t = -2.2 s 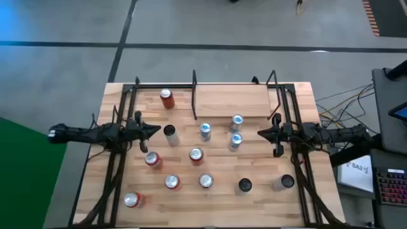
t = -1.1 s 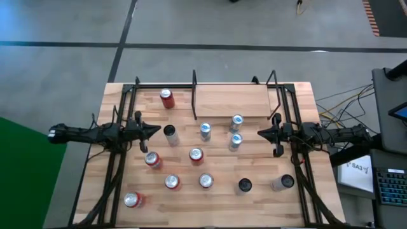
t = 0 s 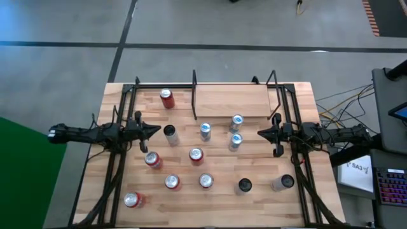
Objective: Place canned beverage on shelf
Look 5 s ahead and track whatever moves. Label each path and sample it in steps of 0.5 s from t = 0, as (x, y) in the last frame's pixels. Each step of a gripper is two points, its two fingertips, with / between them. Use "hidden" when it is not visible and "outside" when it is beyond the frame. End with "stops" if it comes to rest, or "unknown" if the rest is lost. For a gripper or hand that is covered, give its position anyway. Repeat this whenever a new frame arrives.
robot's left gripper: (161, 127)/(161, 127) (161, 127)/(161, 127) (161, 127)/(161, 127) (157, 122)/(157, 122) (151, 117)/(151, 117) (151, 115)/(151, 115) (160, 118)/(160, 118) (177, 124)/(177, 124) (184, 127)/(184, 127) (181, 125)/(181, 125) (181, 124)/(181, 124)
robot's right gripper: (255, 135)/(255, 135) (255, 135)/(255, 135) (255, 135)/(255, 135) (255, 135)/(255, 135) (258, 127)/(258, 127) (255, 125)/(255, 125) (253, 125)/(253, 125) (250, 130)/(250, 130) (246, 136)/(246, 135) (244, 133)/(244, 133) (239, 133)/(239, 133)

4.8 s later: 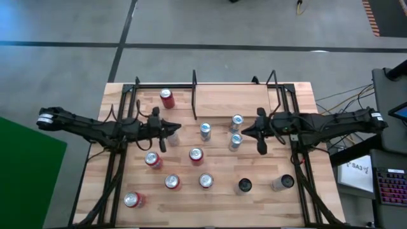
slim silver and blue can: (235, 142) (235, 142) (235, 142) (235, 142) (235, 142) (235, 142) (235, 142) (235, 142) (235, 142) (230, 141) (222, 131)
robot's right gripper: (241, 132)/(241, 132) (236, 135)/(236, 135) (235, 137)/(235, 137) (235, 141)/(235, 132) (238, 141)/(240, 128) (237, 145)/(239, 132) (235, 146)/(237, 134) (234, 145)/(236, 133) (235, 145)/(236, 136) (229, 142)/(231, 133) (222, 131)/(224, 122)

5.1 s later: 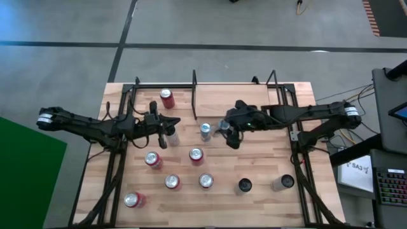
slim silver and blue can: (220, 128) (218, 103) (226, 88) (235, 82) (237, 84) (238, 85) (240, 84) (243, 84) stops
robot's right gripper: (219, 129)/(222, 120) (213, 104)/(218, 96) (229, 83)/(235, 77) (235, 82)/(241, 76) (234, 84)/(240, 78) (236, 84)/(241, 79) (240, 83)/(246, 77) (241, 83)/(247, 78) stops

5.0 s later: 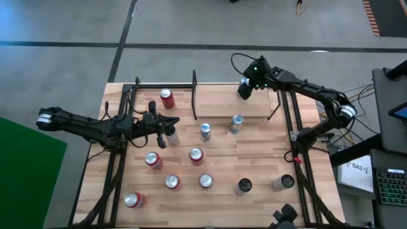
robot's right gripper: (241, 86)/(247, 80) (240, 87)/(247, 80) (242, 81)/(249, 75) (241, 84)/(248, 77) (243, 100)/(247, 95) (248, 103)/(248, 103) (251, 93)/(251, 93) (249, 90)/(249, 90) (246, 88)/(246, 88) (245, 88)/(245, 88) (248, 86)/(248, 86)

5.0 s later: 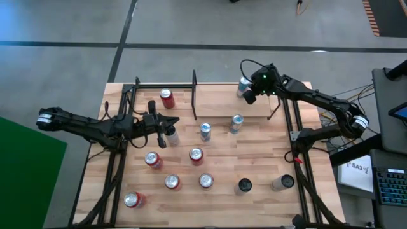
robot's right gripper: (249, 86)/(249, 86) (248, 86)/(248, 86) (248, 85)/(248, 85) (246, 87)/(246, 87) (245, 85)/(245, 85) (244, 86)/(244, 86) (242, 87)/(242, 87) (242, 88)/(242, 88) (240, 93)/(240, 93) (237, 106)/(237, 106) (235, 128)/(235, 128)

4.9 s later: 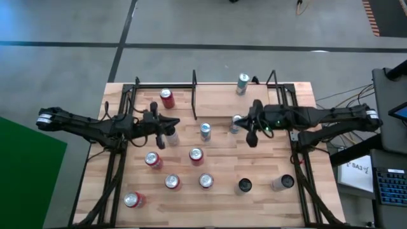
robot's left gripper: (180, 120)/(180, 120) (183, 126)/(183, 126) (192, 137)/(192, 137) (192, 145)/(192, 145) (189, 160)/(189, 160) (191, 162)/(191, 162) (190, 164)/(190, 164) (189, 164)/(189, 164) (190, 160)/(190, 165) (193, 149)/(193, 166) (195, 147)/(195, 163)
robot's right gripper: (234, 124)/(234, 124) (236, 139)/(236, 139) stops

